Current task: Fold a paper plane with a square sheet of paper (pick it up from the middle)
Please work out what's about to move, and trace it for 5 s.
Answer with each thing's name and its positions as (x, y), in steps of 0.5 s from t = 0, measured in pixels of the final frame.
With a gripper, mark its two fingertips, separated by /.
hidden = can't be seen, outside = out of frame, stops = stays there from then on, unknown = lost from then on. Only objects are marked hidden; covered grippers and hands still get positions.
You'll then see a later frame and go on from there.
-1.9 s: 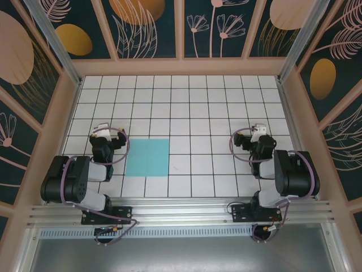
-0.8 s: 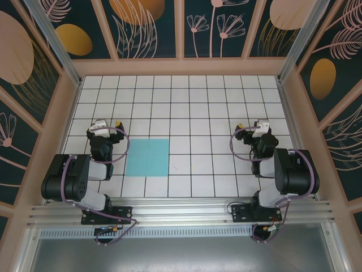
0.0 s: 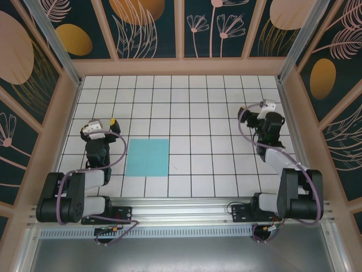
light blue paper sheet: (148, 158) (148, 158) (148, 158) (148, 158) (153, 156) (169, 151) (185, 145) (192, 143) (192, 143) (196, 147) (197, 147)
robot's left gripper: (90, 124)/(111, 120) (84, 125)/(103, 116) (87, 133)/(102, 120) (98, 140)/(112, 128) (109, 147)/(122, 136) (118, 148)/(130, 139) (127, 151)/(139, 142) (130, 148)/(143, 140) (131, 146)/(144, 139) (132, 147)/(145, 139) (146, 147)/(161, 143)
robot's right gripper: (244, 108)/(262, 111) (199, 129)/(212, 134) (155, 141)/(167, 143) (148, 151)/(159, 153) (157, 153)/(169, 154) (178, 145)/(191, 147) (194, 138)/(206, 141) (179, 144)/(192, 145) (169, 147)/(181, 148) (175, 155)/(188, 155) (188, 141)/(203, 142)

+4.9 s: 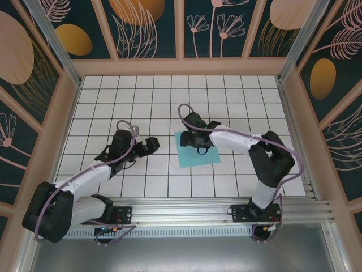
robot's left gripper: (143, 148)/(157, 143) (145, 144)/(161, 140) (148, 144)/(163, 140) (151, 146)/(166, 142) (153, 147)/(167, 143) (154, 147)/(168, 143) (154, 146)/(168, 142) (154, 146)/(168, 142) (154, 146)/(168, 142) (154, 145)/(168, 141) (150, 140)/(164, 136)
robot's right gripper: (185, 142)/(200, 143) (188, 142)/(204, 143) (188, 144)/(204, 144) (187, 146)/(205, 145) (188, 147)/(206, 146) (187, 145)/(205, 143) (187, 147)/(205, 145) (188, 146)/(205, 144) (189, 146)/(204, 144) (190, 143)/(199, 143) (182, 137)/(189, 138)

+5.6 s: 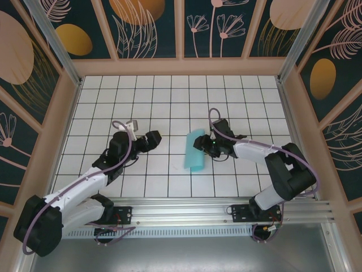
light blue paper sheet: (195, 150) (194, 149) (192, 147) (188, 147) (188, 148) stops
robot's left gripper: (145, 138)/(159, 134) (144, 138)/(158, 133) (146, 134)/(160, 130) (147, 134)/(161, 130) (152, 136)/(166, 133) (153, 136)/(167, 133) (153, 136)/(167, 133) (153, 136)/(167, 134) (155, 138)/(167, 135) (163, 137)/(168, 136) (176, 141)/(177, 141)
robot's right gripper: (195, 146)/(203, 150) (200, 146)/(209, 150) (197, 144)/(202, 148) (189, 142)/(194, 146) (190, 143)/(200, 149) (191, 145)/(202, 149) stops

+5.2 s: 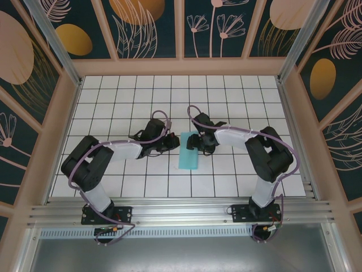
robot's left gripper: (179, 143)/(179, 143) (181, 145)/(181, 145) (178, 143)/(179, 143) (174, 137)/(174, 137) (175, 139)/(175, 139) (175, 139)/(175, 139) (175, 139)/(175, 139) (175, 140)/(176, 140) (175, 140)/(176, 140) (179, 143)/(180, 143) (182, 146)/(182, 146)

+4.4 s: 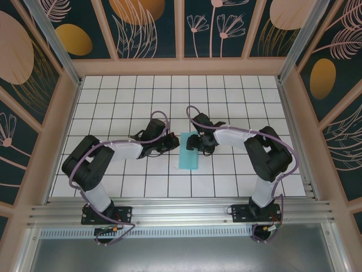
robot's right gripper: (191, 149)/(204, 151) (191, 149)/(204, 151) (191, 150)/(204, 151) (190, 149)/(203, 150) (194, 143)/(201, 145) (192, 149)/(194, 150) (196, 155)/(198, 156) (194, 154)/(195, 155) (195, 159)/(197, 160) (193, 161)/(195, 162) (194, 163)/(196, 164)

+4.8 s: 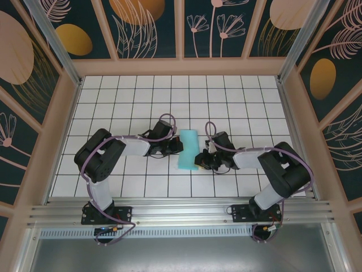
robot's right gripper: (194, 163)/(196, 164) (192, 167)/(193, 167) (193, 165)/(194, 166) (193, 145)/(195, 146) (195, 147)/(196, 148) (194, 141)/(195, 142) (194, 138)/(196, 139) (195, 139)/(197, 140) (195, 134)/(197, 135) stops

